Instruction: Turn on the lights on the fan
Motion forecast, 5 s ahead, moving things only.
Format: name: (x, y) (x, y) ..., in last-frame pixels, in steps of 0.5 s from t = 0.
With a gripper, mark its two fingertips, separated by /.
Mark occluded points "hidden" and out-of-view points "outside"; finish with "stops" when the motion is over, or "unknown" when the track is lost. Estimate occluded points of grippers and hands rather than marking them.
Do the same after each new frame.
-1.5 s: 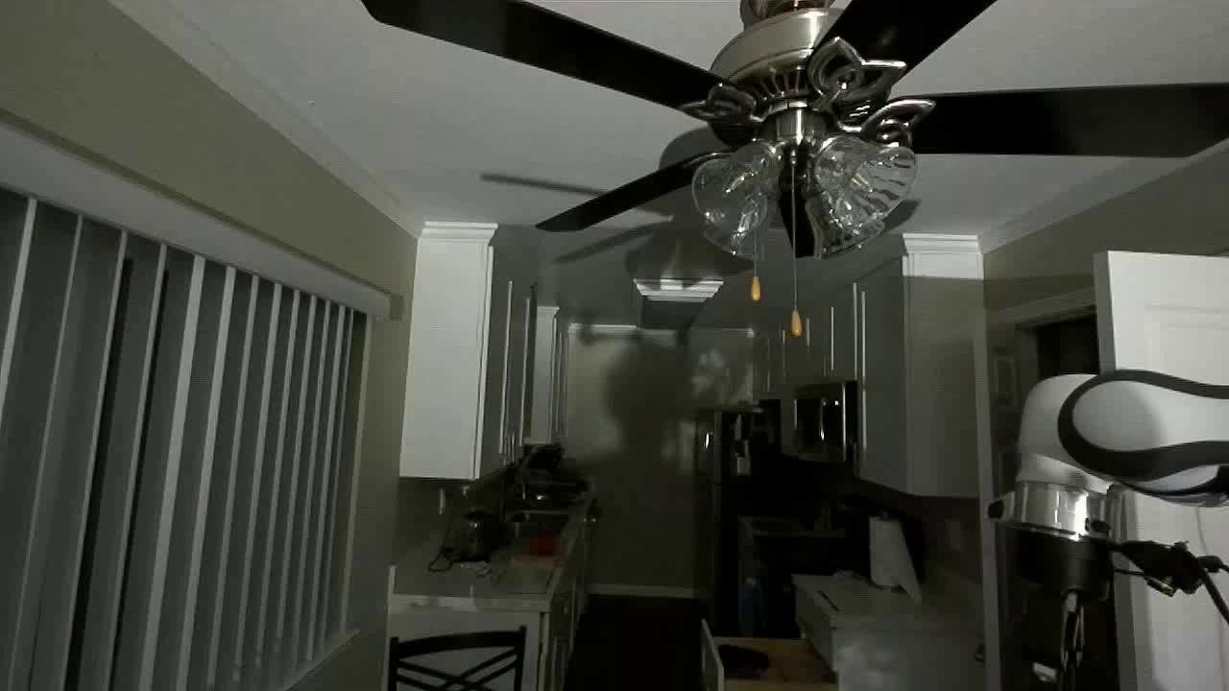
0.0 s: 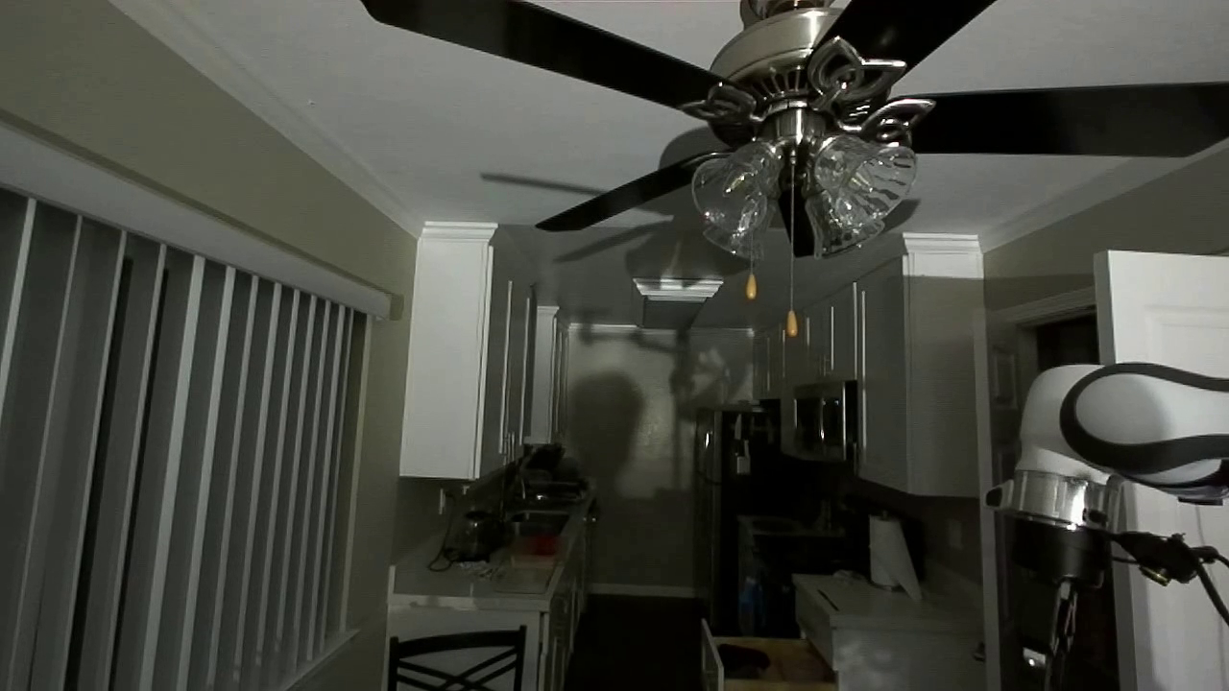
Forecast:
gripper: (1050, 686)/outside (987, 519)/(977, 528) (933, 483)/(925, 494) (932, 483)/(925, 495) (932, 483)/(925, 495) (914, 448)/(905, 459) (876, 372)/(860, 385) (829, 342)/(799, 355) (817, 322)/(780, 331) (816, 305)/(777, 310) (805, 317)/(766, 323)

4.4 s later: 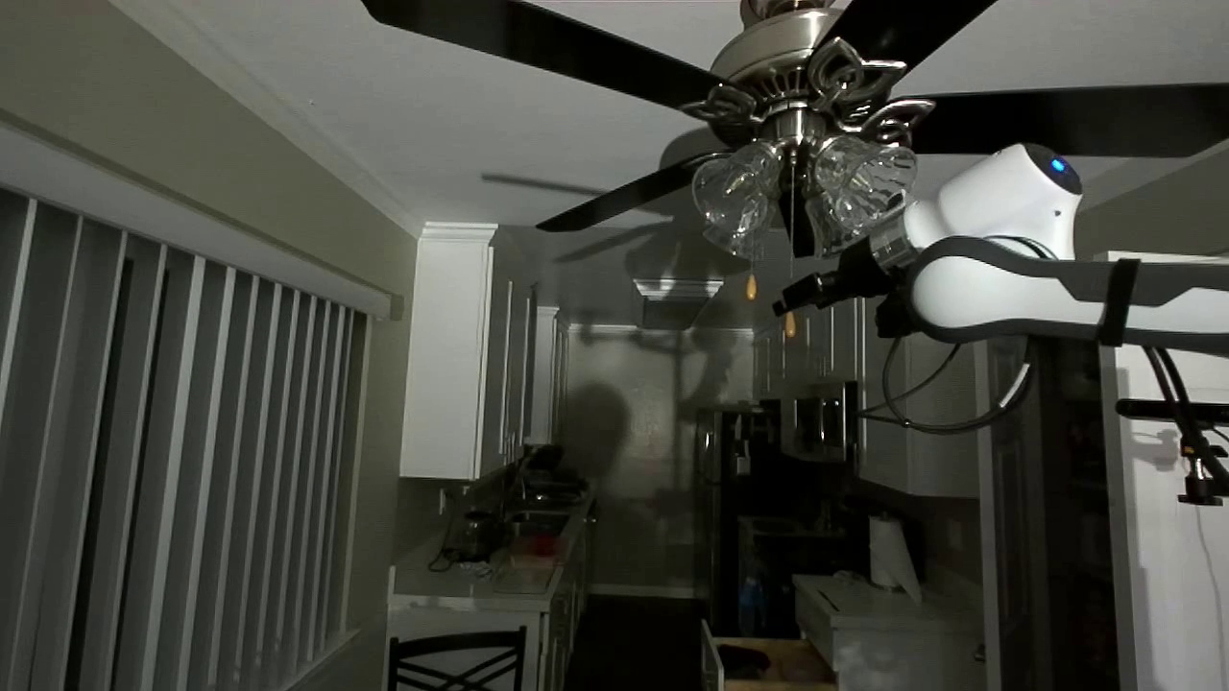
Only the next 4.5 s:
gripper: (817, 304)/(778, 310) (806, 315)/(768, 321) (797, 315)/(768, 319) (788, 312)/(778, 313) (786, 312)/(781, 313) (791, 323)/(786, 324) (801, 330)/(793, 331) (812, 389)/(785, 393) (826, 417)/(787, 423) (833, 442)/(794, 448)

